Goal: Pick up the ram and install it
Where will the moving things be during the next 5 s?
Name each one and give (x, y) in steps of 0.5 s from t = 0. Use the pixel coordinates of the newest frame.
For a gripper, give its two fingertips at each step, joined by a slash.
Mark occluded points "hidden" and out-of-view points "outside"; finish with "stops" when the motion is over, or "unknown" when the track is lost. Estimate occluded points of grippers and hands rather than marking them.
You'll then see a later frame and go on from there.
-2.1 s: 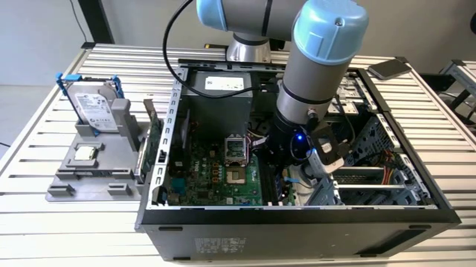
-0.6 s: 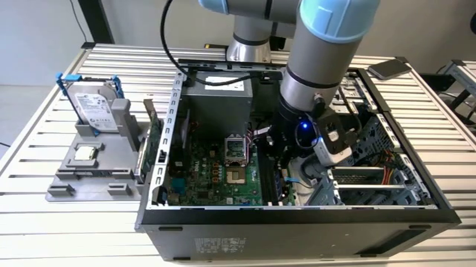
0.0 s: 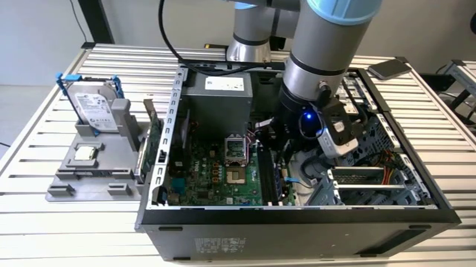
gripper: (304, 156)/(260, 155) (281, 159)/(281, 159) (280, 159)/(280, 159) (280, 159)/(280, 159) (280, 158)/(280, 158) (280, 158)/(280, 158) (280, 158)/(280, 158) (280, 157)/(280, 157) stops

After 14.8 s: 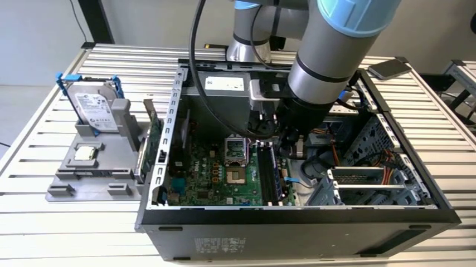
gripper: (279, 153)/(279, 153) (279, 155)/(279, 155) (278, 157)/(278, 157) (277, 160)/(277, 160) (277, 162)/(277, 162) (277, 163)/(277, 163) (277, 165)/(277, 165) (276, 167)/(276, 167) (276, 166)/(276, 166) (278, 160)/(278, 160) (281, 154)/(281, 154)

